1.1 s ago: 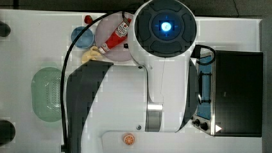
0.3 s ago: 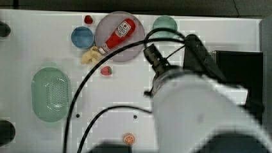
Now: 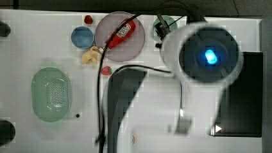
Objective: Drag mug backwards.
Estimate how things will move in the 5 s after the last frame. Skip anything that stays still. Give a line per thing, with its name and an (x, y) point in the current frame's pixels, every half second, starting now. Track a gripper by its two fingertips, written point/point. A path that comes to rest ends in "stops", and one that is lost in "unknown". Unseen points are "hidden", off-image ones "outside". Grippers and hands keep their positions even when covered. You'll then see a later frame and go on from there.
green mug: (165, 27) (165, 27) (165, 27) (165, 27) hidden hidden (162, 37) (162, 50) (161, 66) (159, 80) (158, 88)
gripper: (179, 59)/(163, 34) (182, 54)/(174, 35) (178, 49)/(175, 30) (171, 46)/(170, 28) (156, 52)/(156, 38) (159, 42)/(159, 36) (162, 55)/(162, 50) (163, 67)/(164, 62) (160, 82)/(160, 76) (162, 95)/(162, 89) (159, 107)/(159, 102)

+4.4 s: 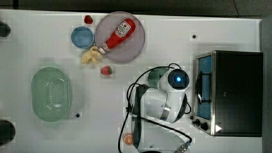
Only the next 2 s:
green mug: (159, 78) (158, 87) (157, 95) (157, 98) hidden
gripper: (162, 93)/(162, 87) (159, 103)/(159, 97) (157, 112)/(157, 106) (155, 123)/(155, 107) (166, 84)/(155, 62)

